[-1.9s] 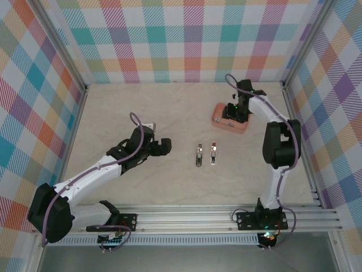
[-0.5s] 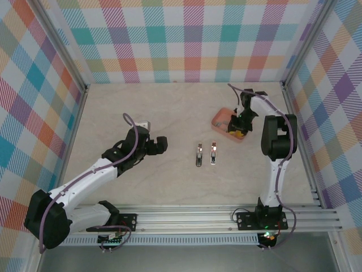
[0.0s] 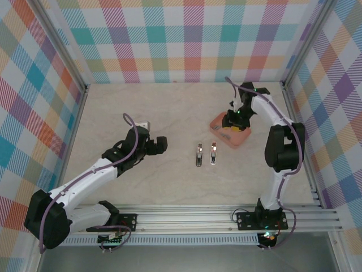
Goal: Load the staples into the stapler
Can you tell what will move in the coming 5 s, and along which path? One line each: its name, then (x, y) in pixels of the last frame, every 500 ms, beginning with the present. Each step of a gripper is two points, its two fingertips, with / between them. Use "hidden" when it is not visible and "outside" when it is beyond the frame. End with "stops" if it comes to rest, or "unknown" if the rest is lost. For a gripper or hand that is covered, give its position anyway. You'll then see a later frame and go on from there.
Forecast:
pink plastic tray: (230, 130) (230, 130) (230, 130) (230, 130) (236, 137) (240, 142) stops
silver staple strip: (225, 127) (225, 127) (225, 127) (225, 127) (231, 133) (236, 138) stops
silver staple strip: (227, 137) (227, 137) (227, 137) (227, 137) (232, 143) (235, 148) stops
robot's left gripper: (143, 141)/(162, 140) (141, 140)/(161, 139) (142, 142)/(161, 140) (144, 141)/(164, 140) (147, 139)/(167, 138) (148, 139)/(167, 139) (152, 139)/(171, 139) (155, 141)/(173, 142) stops
robot's right gripper: (225, 128)/(232, 130) (241, 121)/(251, 121) (242, 126)/(250, 126) (244, 134)/(249, 134) (250, 142)/(253, 142) (256, 151)/(262, 152) (245, 135)/(250, 136) (235, 136)/(239, 136) stops

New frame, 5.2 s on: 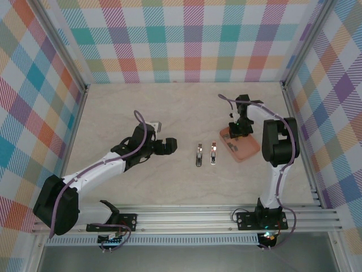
silver staple strip: (236, 138) (237, 138) hidden hidden (225, 177) (225, 178) (226, 178) (226, 178) (226, 178) (225, 179) hidden
robot's right gripper: (233, 138)/(237, 137) (235, 138)/(237, 137) (237, 133)/(239, 133) (231, 152)/(233, 152) (223, 173)/(226, 173) (222, 176)/(226, 177) (220, 172)/(226, 173) (221, 176)/(227, 175) (222, 176)/(227, 176) (223, 177)/(226, 177) (225, 170)/(228, 170)

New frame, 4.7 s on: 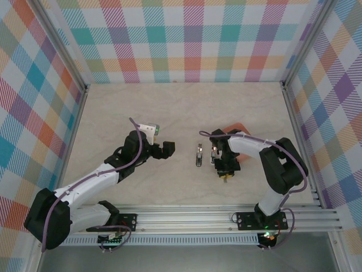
silver staple strip: (225, 180) hidden hidden hidden hidden hidden hidden hidden (213, 159) stops
robot's left gripper: (155, 139)/(173, 143) (157, 139)/(174, 143) (157, 139)/(174, 143) (157, 146)/(173, 151) (157, 146)/(173, 151) (157, 146)/(174, 151) (157, 146)/(174, 151) (157, 146)/(174, 150) (159, 141)/(175, 146) (160, 137)/(177, 142) (161, 138)/(178, 143)
robot's right gripper: (224, 177)/(226, 177) (225, 165)/(227, 165) (220, 154)/(223, 154) (213, 154)/(216, 154) (212, 154)/(215, 154) (212, 155)/(215, 155) (211, 155)/(215, 155) (212, 153)/(217, 153) (226, 142)/(231, 143) (228, 139)/(233, 140) (232, 144)/(237, 144)

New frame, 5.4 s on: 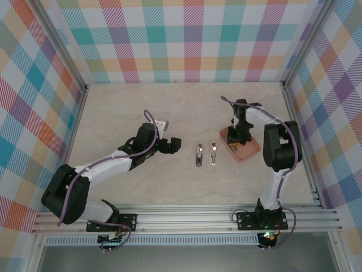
robot's left gripper: (161, 136)/(178, 140) (161, 137)/(178, 141) (161, 138)/(178, 142) (163, 136)/(181, 141) (166, 137)/(184, 142) (167, 136)/(185, 142) (168, 136)/(186, 142) (170, 133)/(188, 139) stops

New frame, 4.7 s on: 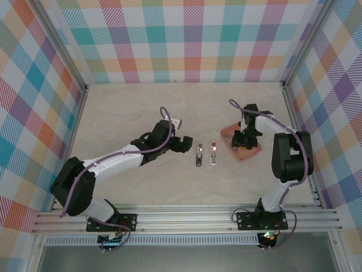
pink plastic tray: (241, 142) (241, 142) (241, 142) (240, 144) (240, 144) (242, 146) (244, 148) stops
robot's right gripper: (235, 147)/(241, 148) (237, 148)/(242, 149) (239, 145)/(245, 146) (234, 152)/(239, 153) (231, 146)/(238, 148) (229, 154)/(236, 156) (229, 157)/(234, 158) (229, 156)/(230, 156) (233, 148)/(239, 149) (236, 150)/(242, 152) (236, 151)/(241, 152)

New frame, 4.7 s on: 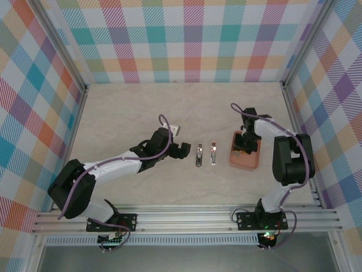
silver staple strip: (238, 154) (238, 154) (238, 154) (239, 154) (249, 151) hidden hidden (215, 178) stops
robot's left gripper: (169, 139)/(187, 145) (169, 139)/(187, 145) (169, 139)/(187, 145) (168, 138)/(187, 144) (167, 138)/(186, 143) (162, 145)/(180, 149) (159, 150)/(177, 153) stops
robot's right gripper: (237, 151)/(242, 152) (236, 152)/(241, 153) (237, 152)/(241, 153) (239, 152)/(241, 153) (247, 149)/(250, 149) (232, 147)/(235, 147) (216, 174)/(218, 174) (213, 176)/(216, 176) stops

